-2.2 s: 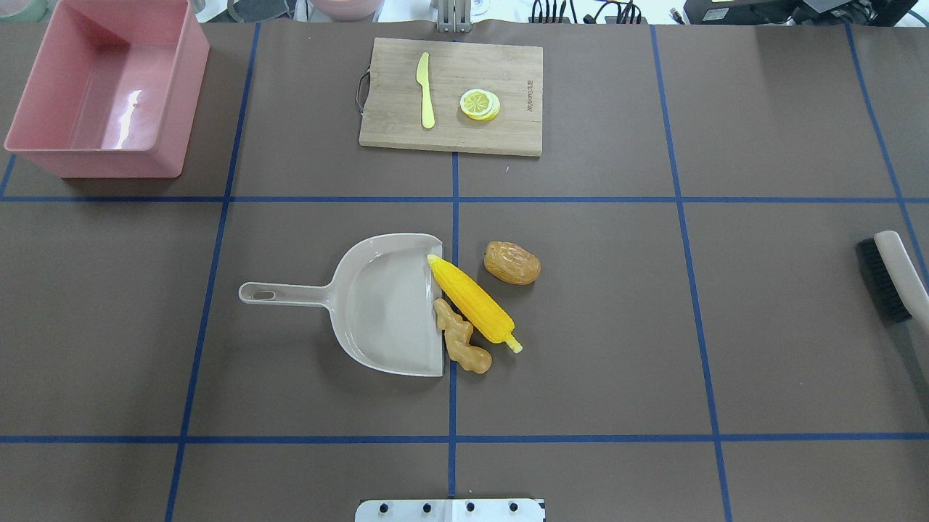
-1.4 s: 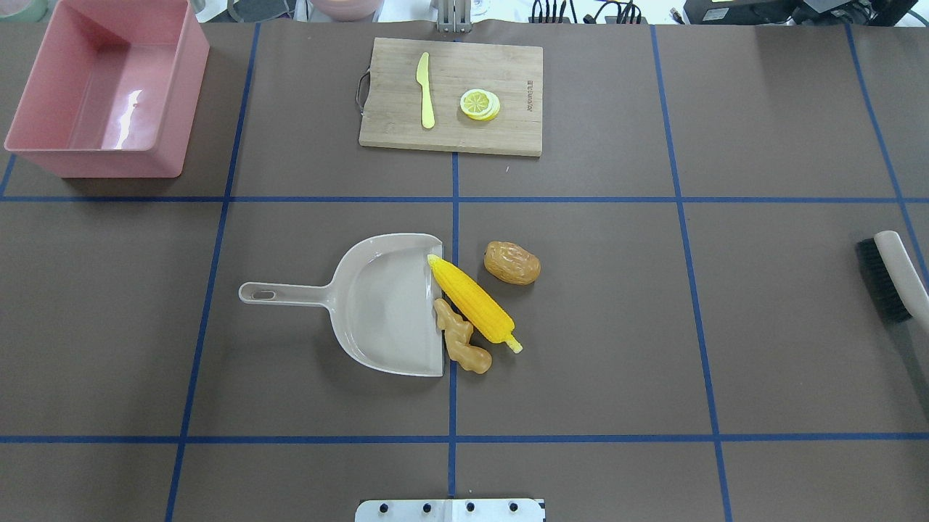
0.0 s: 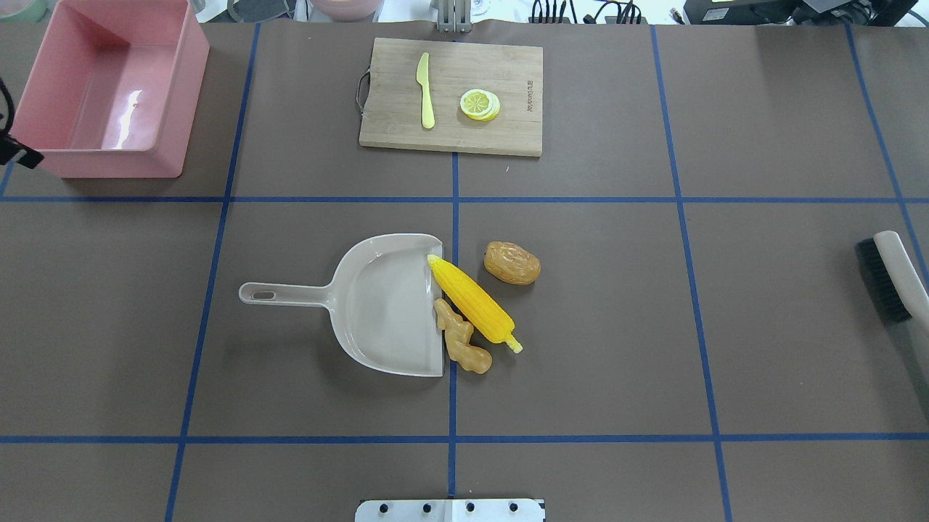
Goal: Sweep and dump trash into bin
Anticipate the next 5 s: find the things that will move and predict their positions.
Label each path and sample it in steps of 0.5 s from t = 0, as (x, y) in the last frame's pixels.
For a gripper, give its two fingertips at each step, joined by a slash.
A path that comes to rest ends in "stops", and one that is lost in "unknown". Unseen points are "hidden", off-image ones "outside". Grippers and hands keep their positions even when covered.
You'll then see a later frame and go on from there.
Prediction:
white brush with black bristles: (903, 291) (903, 291) (903, 291) (903, 291) (903, 291) (903, 291) (897, 291) (879, 283) (823, 267) (734, 249) (664, 257)
robot's left gripper: (7, 124)/(41, 162) (103, 123)/(127, 168) (171, 142)/(188, 194) (224, 164)/(236, 221) (261, 174)/(265, 233) (269, 194)/(262, 252) (314, 242)/(308, 298) (322, 255)/(315, 311) (316, 259)/(311, 312) (320, 279)/(317, 330) (328, 293)/(327, 343)
robot's right gripper: outside outside outside outside outside (920, 370)/outside (926, 371)/outside (917, 365)/outside (854, 336)/(867, 333) (750, 313)/(764, 309) (682, 323)/(697, 319)

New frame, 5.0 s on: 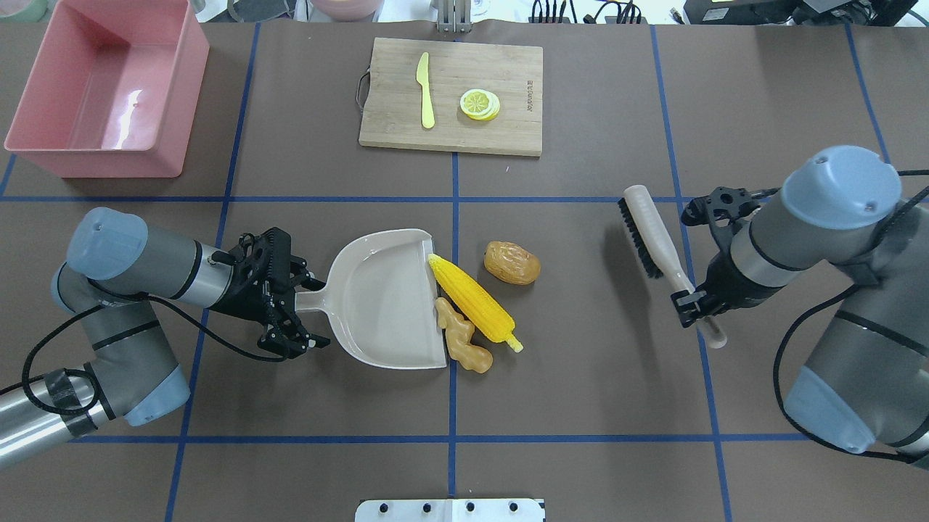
white brush with black bristles: (663, 257) (627, 285) (590, 313) (553, 331) (523, 342) (502, 337) (482, 332) (485, 315) (506, 285) (532, 240) (503, 265)
yellow corn cob: (473, 302) (473, 302) (473, 302) (473, 302) (469, 301) (457, 298) (446, 296) (447, 296) (451, 296) (451, 296) (445, 301)
brown potato: (511, 262) (511, 262) (511, 262) (503, 262) (483, 260) (477, 254) (471, 248) (470, 246) (470, 246) (470, 246) (457, 255)
tan ginger root: (463, 338) (463, 338) (463, 338) (462, 338) (459, 339) (449, 339) (439, 339) stops
robot's right gripper: (681, 324)/(696, 319) (625, 355)/(642, 352) (595, 381)/(612, 379) (556, 398)/(573, 396) (522, 411)/(539, 409) (489, 413)/(507, 411) (480, 400)/(498, 399) (459, 391)/(477, 390) (513, 351)/(532, 349) (543, 302)/(559, 297) (518, 327)/(533, 320)

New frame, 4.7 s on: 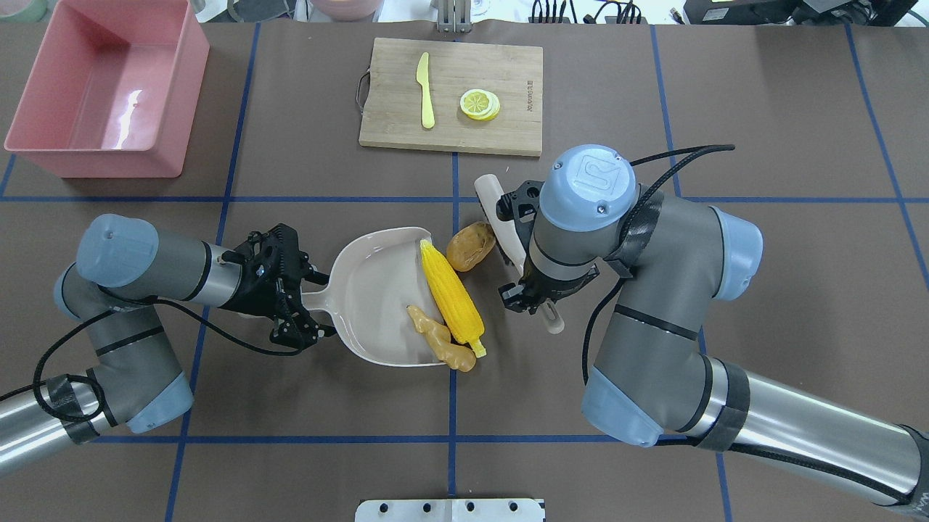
white brush with black bristles: (514, 248) (492, 277) (464, 293) (454, 290) (492, 255) (578, 278) (564, 349) (527, 383) (496, 377) (462, 367) (440, 353)
yellow corn cob: (451, 296) (440, 304) (433, 305) (434, 307) (437, 307) (437, 307) (437, 307) (437, 307) (432, 307) (407, 299) (395, 296)
brown potato: (470, 246) (444, 260) (406, 264) (401, 265) stops
tan ginger root: (440, 339) (440, 341) (440, 343) (441, 349) (443, 348) (443, 348) (443, 348) (443, 348) (441, 348) (427, 344) (421, 342)
robot's right gripper: (528, 310)/(544, 304) (510, 335)/(525, 328) (479, 353)/(494, 346) (469, 351)/(485, 344) (509, 311)/(525, 305) (575, 341)/(594, 340) (557, 417)/(576, 417) (524, 450)/(543, 449) (490, 444)/(509, 444) (452, 434)/(471, 434) (431, 417)/(450, 416)

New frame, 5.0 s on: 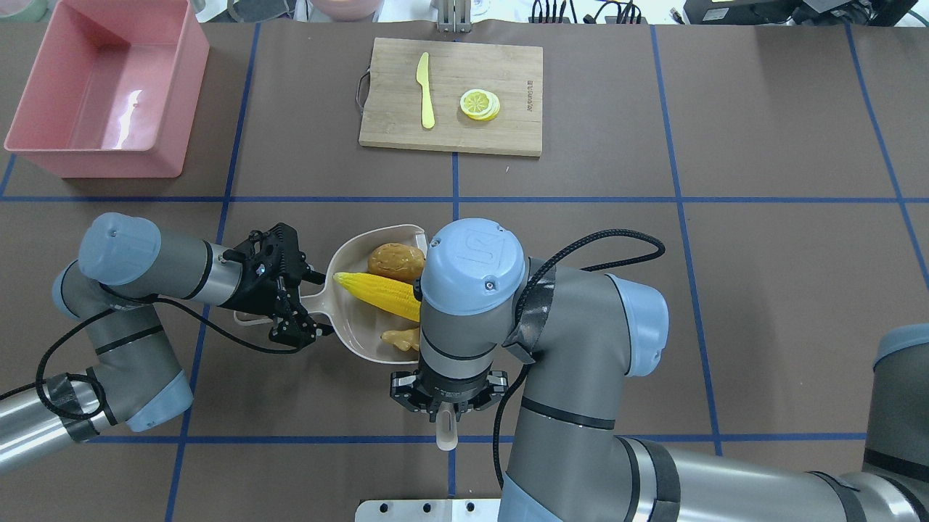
white dustpan: (367, 296) (367, 296) (371, 289) (374, 286) (379, 282) (385, 278) (350, 223) (312, 146) (275, 99) (239, 62) (203, 38)
white brush with black bristles: (440, 352) (472, 320) (485, 358) (472, 380) (472, 353) (536, 328) (632, 289) (744, 274) (801, 274) (840, 278) (870, 282)
yellow corn cob: (395, 296) (401, 297) (409, 290) (410, 288) (414, 268) (421, 261) (386, 234) (350, 158) (306, 104) (261, 58) (228, 25)
brown potato: (396, 262) (396, 261) (396, 253) (391, 251) (394, 241) (399, 232) (350, 188) (304, 117) (258, 83) (213, 60) (174, 51)
tan ginger root: (421, 342) (421, 342) (427, 331) (416, 329) (408, 329) (409, 326) (374, 273) (344, 197) (314, 130) (283, 68) (251, 29)
robot's left gripper: (327, 284)/(332, 331) (328, 285)/(333, 330) (333, 293)/(336, 321) (335, 297)/(337, 315) (338, 295)/(340, 313) (340, 290)/(341, 308) (306, 246)/(309, 265) (269, 174)/(275, 193) (240, 132)/(252, 146) (214, 112)/(230, 120) (205, 103)/(219, 98)
robot's right gripper: (430, 417)/(450, 416) (460, 385)/(480, 385) (500, 433)/(519, 432) (472, 448)/(491, 446) (460, 423)/(479, 422) (531, 392)/(550, 393) (629, 357)/(648, 356) (756, 339)/(774, 337) (863, 348)/(880, 345) (893, 354)/(908, 351) (895, 360)/(910, 358)

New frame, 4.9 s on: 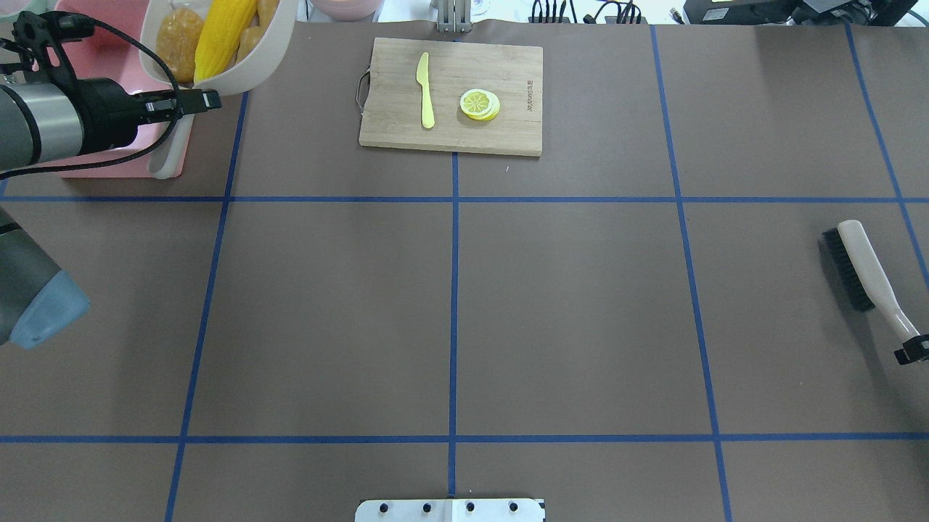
white dustpan: (212, 35) (178, 45) (145, 56) (111, 66) (108, 65) (109, 67) (101, 59) (108, 50) (133, 44) (192, 62) (246, 84)
yellow corn cob: (228, 25) hidden hidden hidden (126, 106) stops
brown potato: (180, 43) (156, 72) (133, 101) (109, 130) hidden hidden (87, 129) (116, 142) (135, 138) (136, 138) hidden
tan ginger root: (261, 22) (223, 48) (184, 75) (146, 101) hidden hidden hidden hidden hidden (107, 73) (107, 73)
robot's left gripper: (205, 104)/(221, 102) (193, 108)/(203, 97) (142, 110)/(146, 92) (120, 101)/(120, 78) (120, 99)/(119, 77) (125, 90)/(122, 65) (120, 79)/(115, 54) (123, 77)/(122, 53) (128, 92)/(135, 77) (164, 113)/(177, 119) (203, 122)/(212, 141)
robot's right gripper: (894, 359)/(908, 356) (898, 359)/(913, 357) (900, 358)/(922, 356) (915, 333)/outside outside outside outside stops

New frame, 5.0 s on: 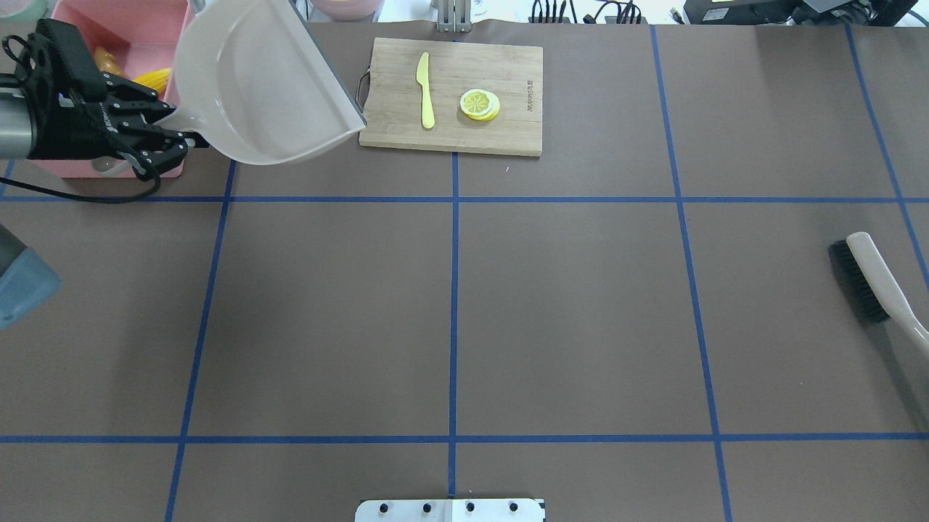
white dustpan: (247, 84) (320, 220) (340, 286) (350, 305) (353, 296) (359, 289) (359, 289) (354, 292) stops
robot's left gripper: (204, 123)/(213, 142) (275, 226)/(277, 246) (303, 289)/(299, 309) (305, 293)/(301, 313) (306, 287)/(302, 306) (316, 282)/(313, 301) (314, 281)/(312, 299) (307, 282)/(304, 300) (305, 275)/(299, 307) (269, 211)/(263, 266) (180, 147)/(189, 202)

